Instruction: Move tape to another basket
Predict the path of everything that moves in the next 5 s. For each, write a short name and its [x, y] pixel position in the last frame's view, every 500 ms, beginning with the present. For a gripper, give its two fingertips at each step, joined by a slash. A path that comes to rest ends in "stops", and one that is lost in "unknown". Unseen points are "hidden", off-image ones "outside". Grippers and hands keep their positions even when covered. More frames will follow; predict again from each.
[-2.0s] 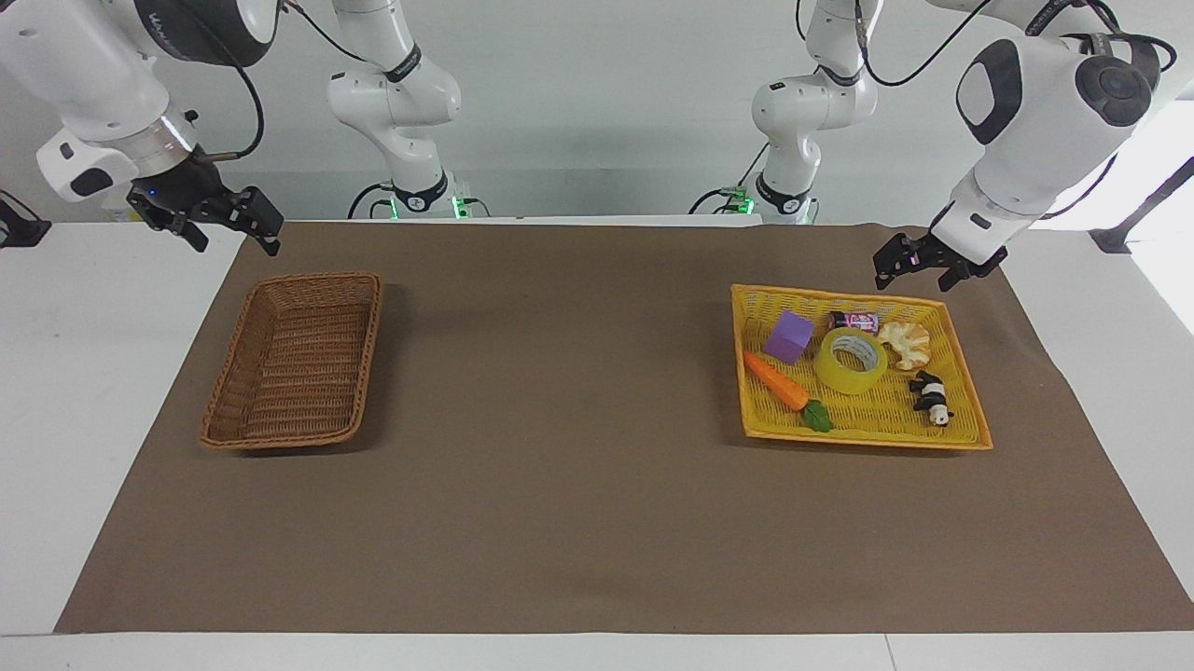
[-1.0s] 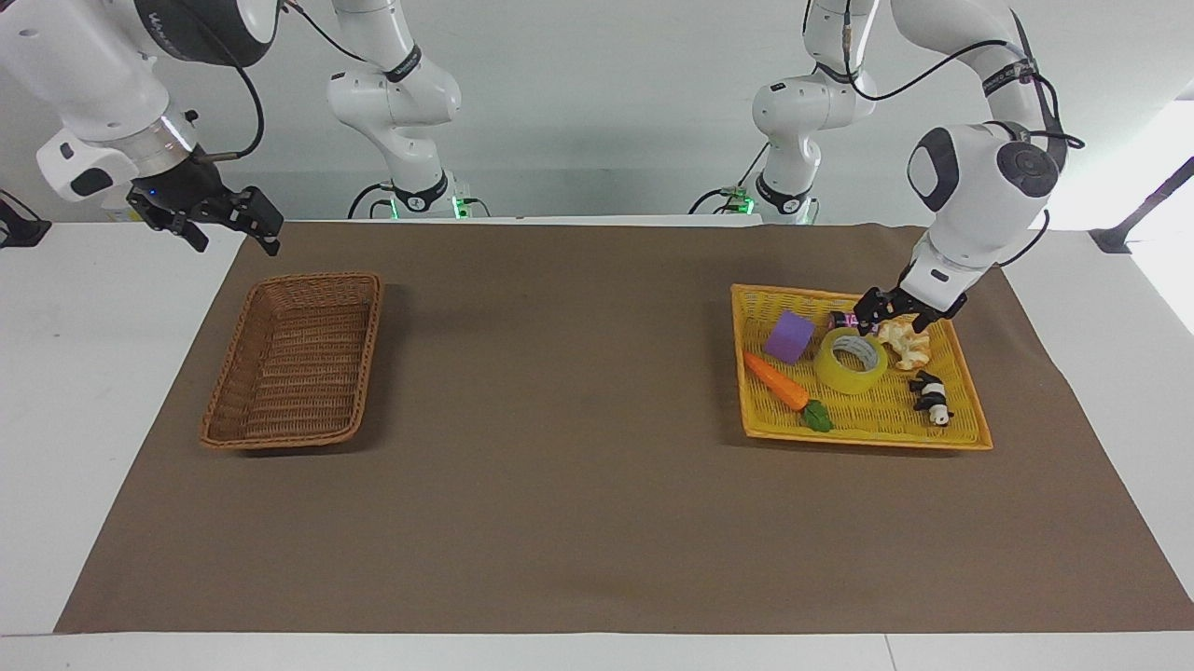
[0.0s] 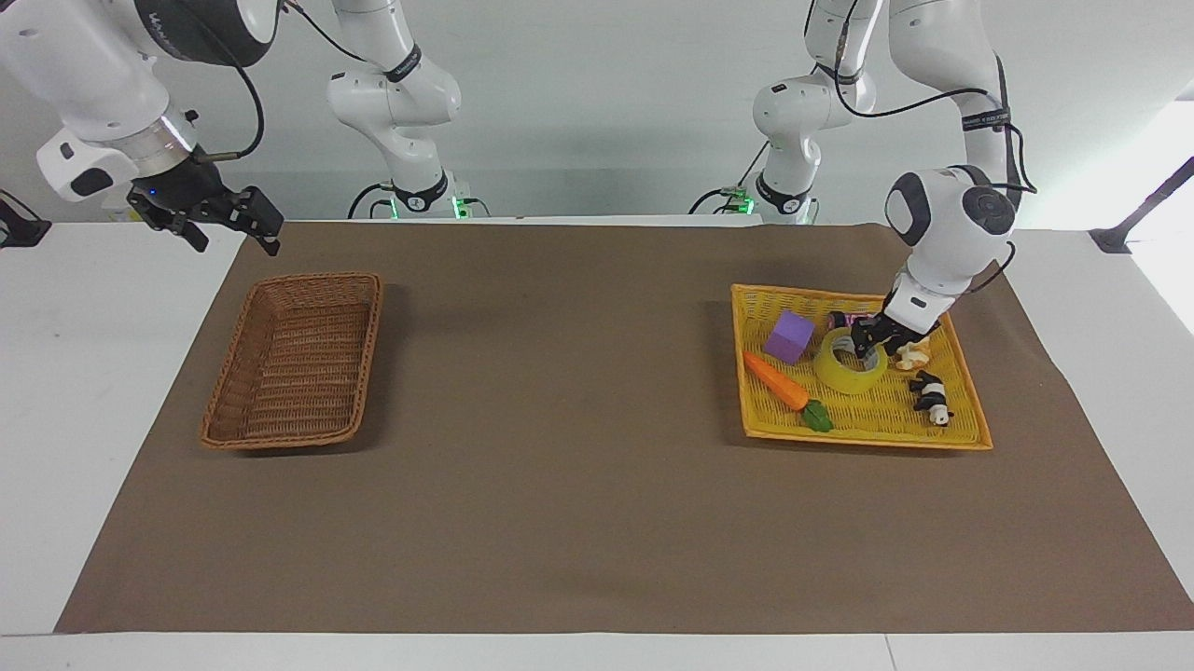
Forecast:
yellow tape roll: [851, 360] [849, 358] [862, 353] [762, 329] [616, 272] [583, 253] stops
left gripper: [274, 254]/[202, 250] [274, 254]/[202, 250] [274, 254]/[203, 250] [276, 252]/[205, 248] [329, 246]/[265, 257] [370, 235]/[322, 257] [419, 223]/[385, 255] [480, 233]/[450, 265] [550, 238]/[519, 272] [569, 239]/[537, 272] [571, 231]/[541, 270]
right gripper: [860, 356]/[886, 356] [859, 360]/[879, 359] [875, 360]/[892, 356] [777, 335]/[790, 331] [631, 278]/[642, 272] [599, 260]/[610, 255] stops

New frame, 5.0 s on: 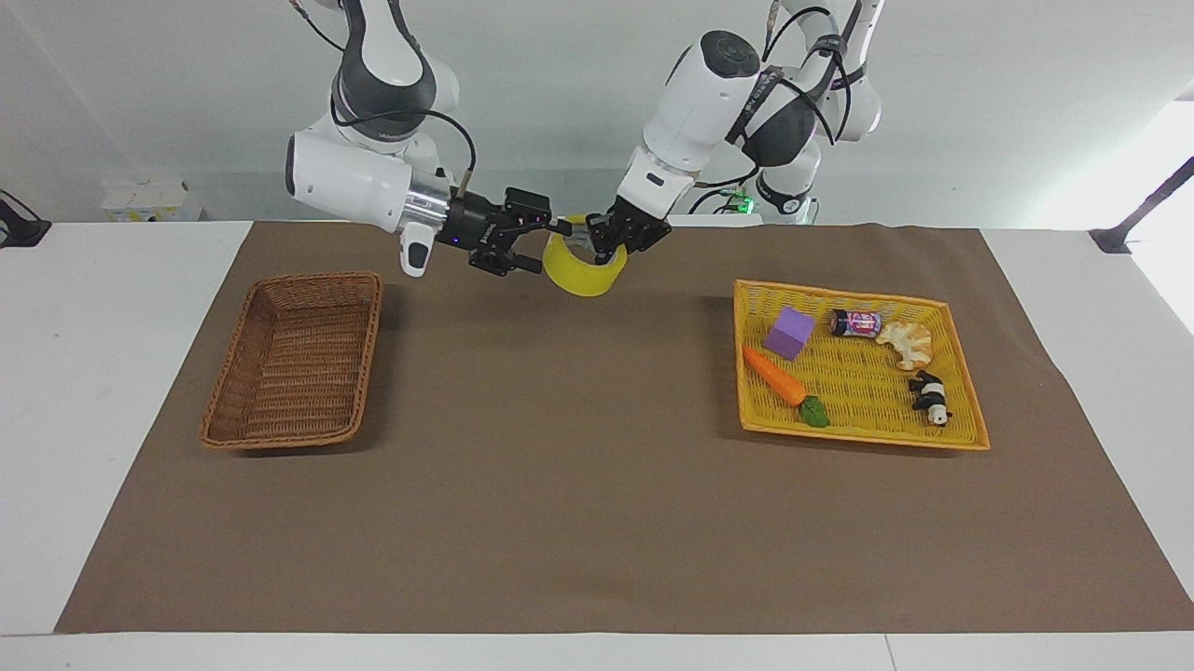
yellow tape roll: [586, 255] [586, 255] [586, 255] [585, 255] [584, 255] [585, 253] [548, 250] [437, 255] [345, 284] [318, 320] [314, 326]
left gripper: [571, 231]/[541, 270] [572, 228]/[544, 267] [574, 229]/[545, 265] [576, 232]/[546, 261] [576, 236]/[548, 257] [576, 234]/[549, 253] [538, 230]/[513, 250] [425, 234]/[400, 251] [334, 266]/[310, 277] [309, 302]/[285, 311] [307, 305]/[282, 320]
right gripper: [601, 261]/[612, 257] [601, 261]/[612, 257] [601, 261]/[612, 257] [600, 261]/[612, 257] [599, 261]/[612, 257] [594, 258]/[625, 256] [656, 259]/[708, 253] [819, 287]/[879, 283] [911, 300]/[972, 297] [928, 300]/[988, 295] [919, 297]/[982, 295]

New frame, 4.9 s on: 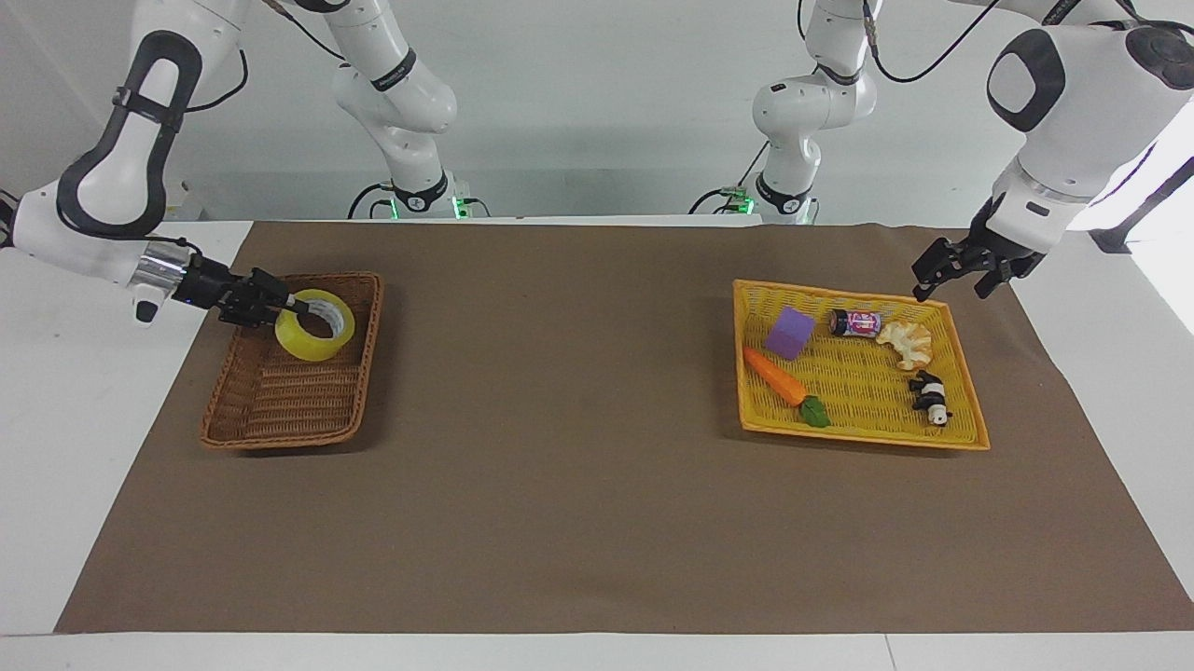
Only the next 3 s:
yellow tape roll: [313, 324] [318, 330] [338, 330] stops
left gripper: [308, 306]/[282, 317] [304, 302]/[281, 328] [288, 297]/[264, 322] [269, 281]/[235, 305] [282, 253]/[225, 270] [269, 218]/[201, 225] [262, 224]/[191, 228]

